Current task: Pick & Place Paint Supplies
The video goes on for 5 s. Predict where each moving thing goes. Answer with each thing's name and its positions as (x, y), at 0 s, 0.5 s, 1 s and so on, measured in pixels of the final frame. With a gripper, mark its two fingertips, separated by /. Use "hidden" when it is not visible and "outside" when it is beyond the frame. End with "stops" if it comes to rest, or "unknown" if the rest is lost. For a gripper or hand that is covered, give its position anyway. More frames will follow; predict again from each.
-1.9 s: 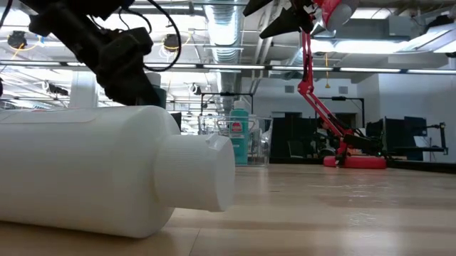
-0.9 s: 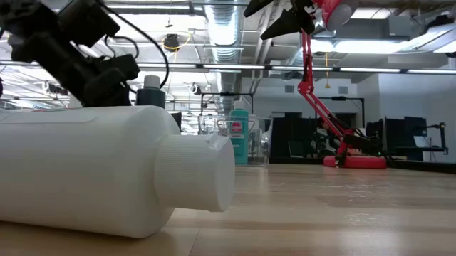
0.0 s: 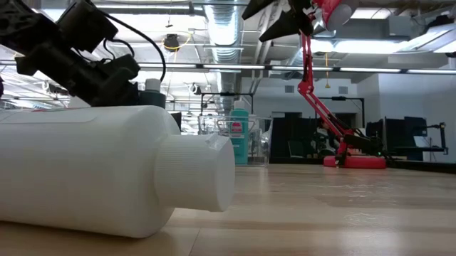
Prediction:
dark gray paint bottle with white cap: (152, 129) (151, 129) (162, 108) (186, 55) (193, 43) (192, 42) (190, 38) (189, 35) (190, 34) (190, 36) (198, 39)
robot's left gripper: (150, 131)/(159, 124) (153, 128)/(162, 121) (166, 114)/(169, 104) (197, 51)/(197, 33) (199, 47)/(199, 28) (198, 47)/(198, 28) (197, 42)/(196, 22) (197, 41)/(196, 21) (197, 41)/(196, 21) (198, 41)/(196, 19) (183, 65)/(184, 40)
robot's right gripper: (243, 19)/(259, 40) (243, 20)/(259, 41) (236, 6)/(252, 33) outside/(245, 28) (201, 0)/(219, 35) (170, 5)/(192, 40) outside/(181, 26) outside/(182, 25) (176, 2)/(183, 25) (178, 12)/(184, 28) (184, 20)/(191, 33)

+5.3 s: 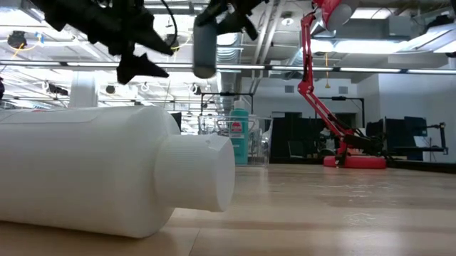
dark gray paint bottle with white cap: (205, 41) (217, 58) (217, 78) (233, 93) (245, 113) (245, 118) (249, 123) (254, 128) (258, 133) stops
robot's left gripper: (169, 73)/(174, 53) (164, 77)/(170, 59) (165, 87)/(172, 70) (166, 96)/(174, 80) (166, 96)/(174, 80) (162, 101)/(170, 86) (157, 109)/(165, 94) stops
robot's right gripper: (200, 25)/(207, 34) (214, 50)/(222, 55) (214, 63)/(222, 66) (229, 74)/(236, 77) (240, 99)/(248, 102) (240, 98)/(247, 101) (241, 99)/(246, 102) (248, 111)/(253, 114) (251, 116)/(257, 119) (252, 120)/(258, 122) (251, 121)/(260, 124)

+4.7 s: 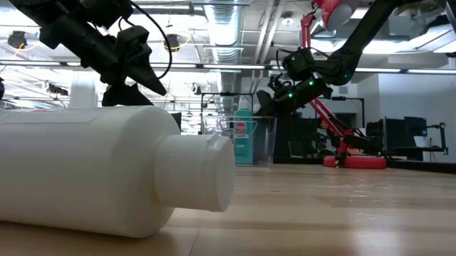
robot's left gripper: (157, 109)/(166, 94) (157, 109)/(166, 94) (157, 109)/(166, 94) (157, 109)/(166, 94) (158, 108)/(167, 91) (162, 103)/(170, 86) (172, 90)/(180, 71) (175, 86)/(184, 68) stops
robot's right gripper: (252, 121)/(259, 124) (250, 120)/(260, 124) (246, 111)/(256, 116) (241, 94)/(251, 100) (228, 70)/(237, 76) (248, 28)/(250, 40) (264, 41)/(259, 50) (249, 64)/(252, 72) (241, 78)/(243, 82) (240, 91)/(243, 95) (243, 93)/(246, 97)

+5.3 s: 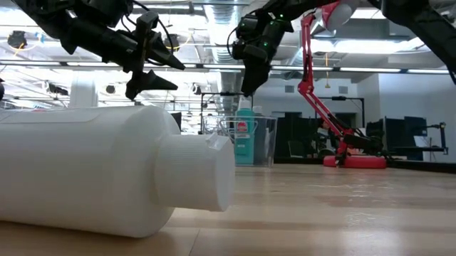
robot's left gripper: (177, 86)/(184, 68) (178, 86)/(184, 67) (178, 86)/(184, 67) (178, 86)/(184, 67) (178, 86)/(184, 67) (178, 86)/(184, 67) (178, 86)/(184, 67) (178, 85)/(185, 67) (179, 64)/(183, 42) (158, 49)/(154, 22) (104, 109)/(97, 100)
robot's right gripper: (242, 94)/(244, 98) (241, 104)/(244, 109) (243, 107)/(245, 109) (244, 109)/(246, 109) (246, 109)/(248, 110) (245, 109)/(248, 109) (242, 108)/(246, 108) (239, 97)/(245, 99) (225, 60)/(231, 67) outside/(218, 21) outside

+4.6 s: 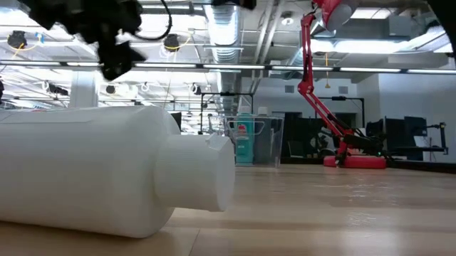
robot's left gripper: (140, 62)/(136, 36) (106, 119)/(99, 112) (116, 139)/(109, 136) (119, 148)/(109, 149) (127, 154)/(119, 156) (131, 153)/(124, 156) (131, 153)/(123, 156) (127, 154)/(119, 158) (119, 171)/(109, 177) (120, 174)/(115, 177) (117, 178)/(117, 178)
robot's right gripper: outside/(212, 6) outside outside outside outside outside outside outside outside stops

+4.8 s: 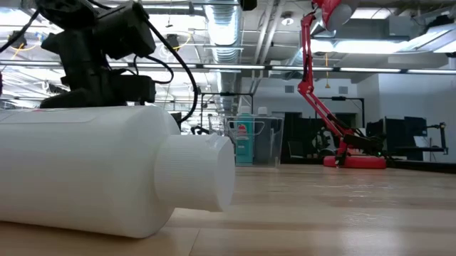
robot's left gripper: (118, 177)/(117, 178) (130, 157)/(130, 157) (159, 102)/(159, 102) (189, 38)/(189, 38) outside outside outside outside outside outside outside

